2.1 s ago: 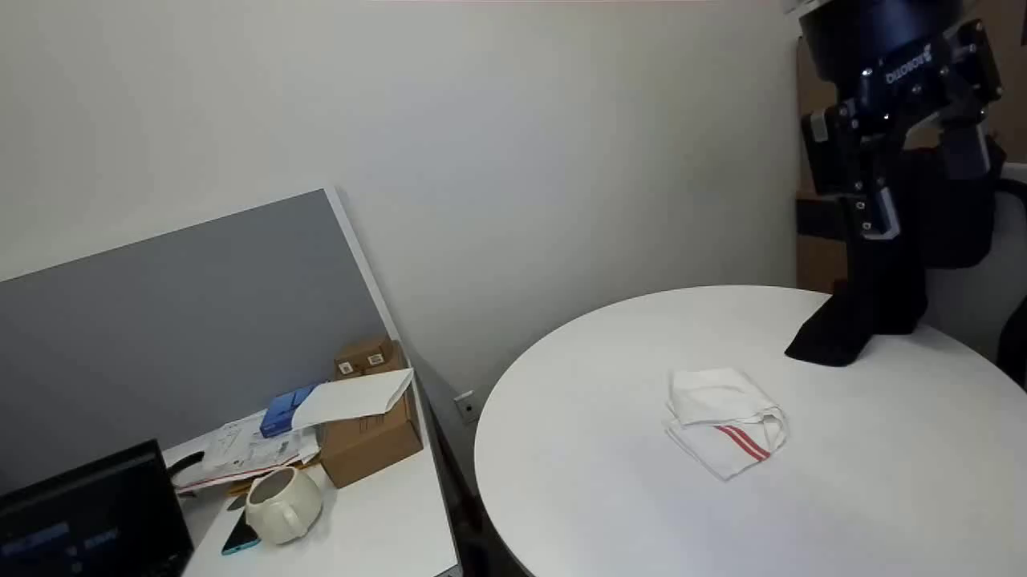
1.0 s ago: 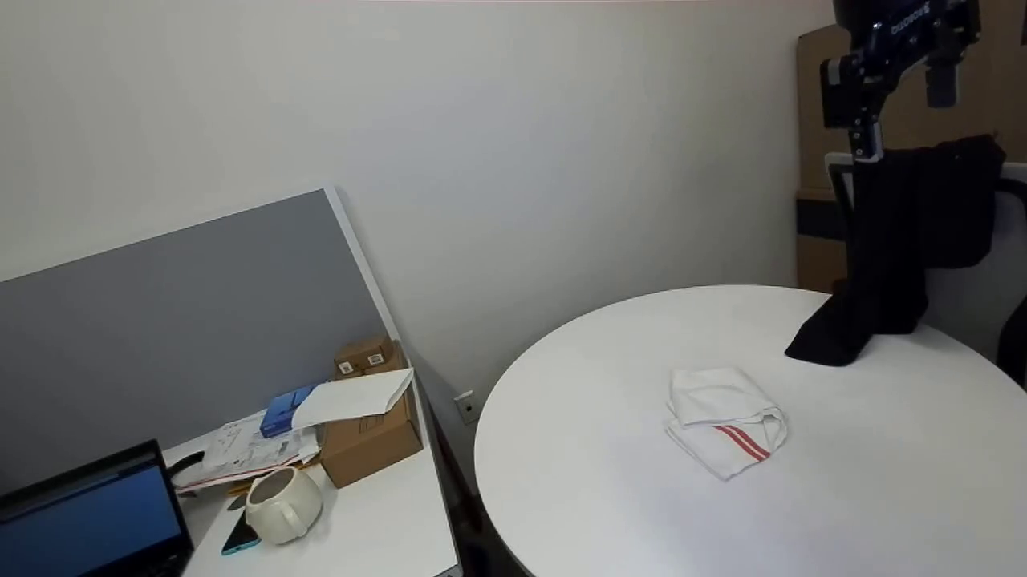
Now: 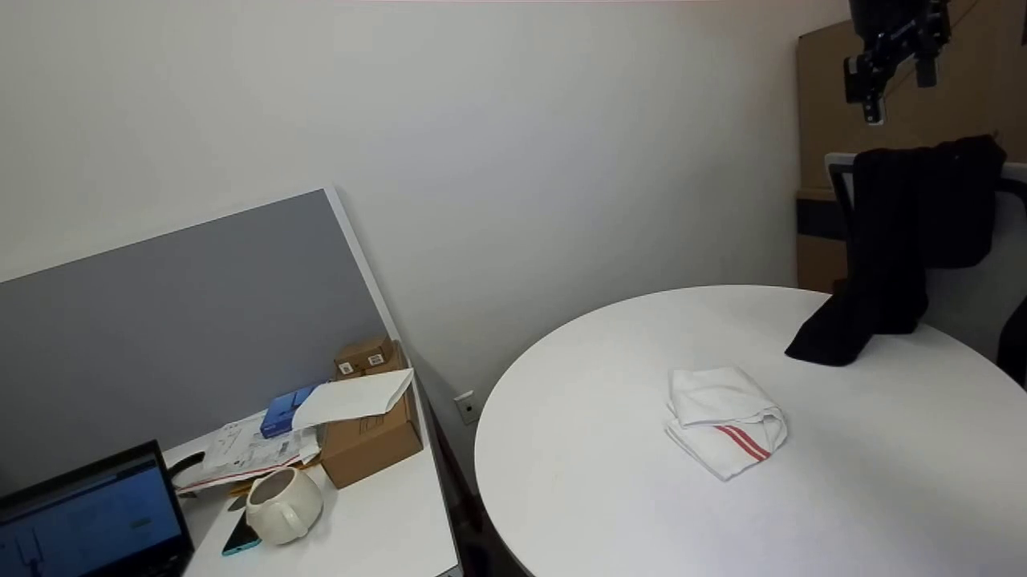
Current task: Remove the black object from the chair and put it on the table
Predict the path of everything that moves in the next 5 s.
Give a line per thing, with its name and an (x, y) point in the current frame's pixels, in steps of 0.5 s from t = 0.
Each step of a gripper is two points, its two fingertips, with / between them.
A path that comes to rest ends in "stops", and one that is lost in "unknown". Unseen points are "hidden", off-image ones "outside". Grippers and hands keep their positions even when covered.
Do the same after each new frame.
black cloth garment: (905, 237) (905, 237) (905, 237) (905, 237) (898, 236) (898, 197) (856, 149) (771, 179) (743, 199) (767, 186) (759, 181)
gripper: (926, 86)/(879, 122) (978, 97)/(928, 130) (1004, 123)/(951, 153) (977, 150)/(949, 165) (953, 159)/(944, 163) (916, 94)/(914, 95) outside outside outside outside outside

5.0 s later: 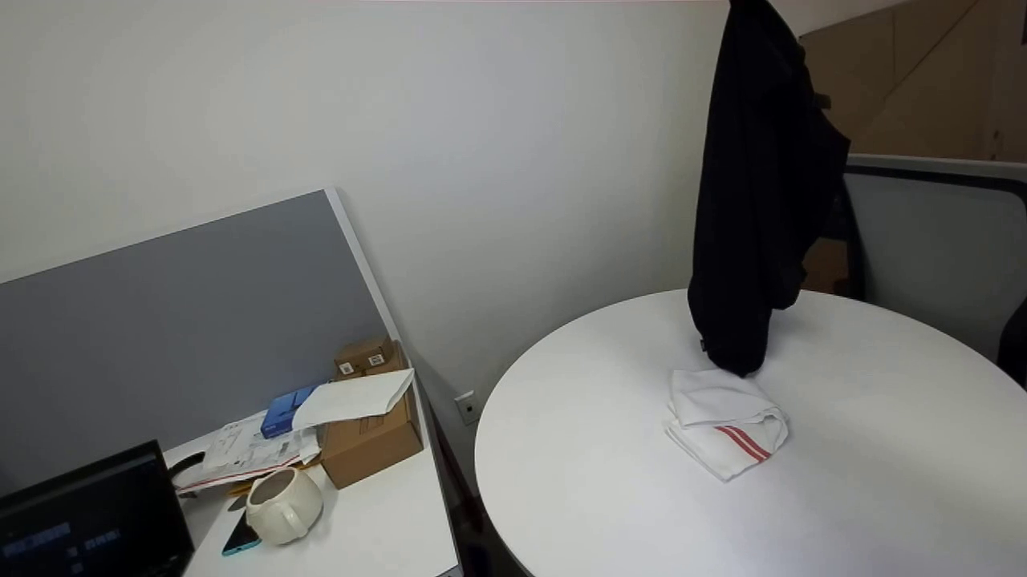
black cloth garment: (759, 181) (752, 216) (745, 250) (746, 267) (749, 272) (744, 271) (724, 263) (727, 276) (736, 284) (744, 285) (745, 285)
gripper: outside (734, 52)/(732, 53) (739, 110)/(737, 112) (736, 140)/(734, 141) (738, 154)/(737, 155) (728, 152)/(726, 153) (705, 124)/(703, 125) (713, 156)/(711, 157) (737, 176)/(736, 177) (756, 176)/(754, 177) (755, 176)/(754, 177)

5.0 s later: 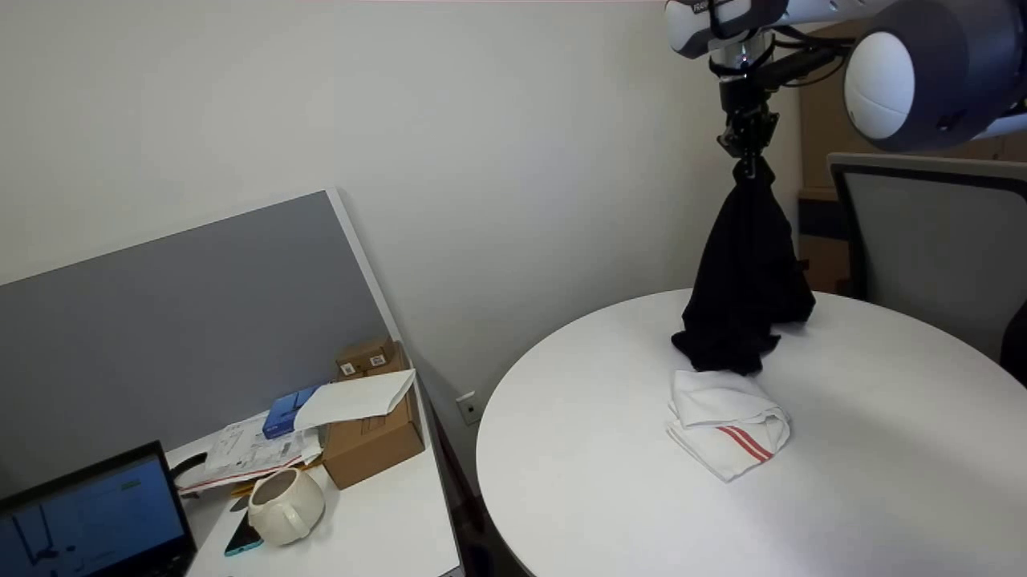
black cloth garment: (745, 285) (738, 297) (741, 305) (743, 306) (745, 308) (745, 308) (759, 313) stops
gripper: (755, 176)/(754, 177) (746, 199)/(745, 200) (759, 227)/(758, 228) (769, 247)/(764, 251) (774, 241)/(760, 254) (771, 231)/(752, 248) (758, 202)/(728, 217) (730, 178)/(695, 191) (689, 164)/(657, 177) (653, 161)/(621, 175) (655, 160)/(623, 174)

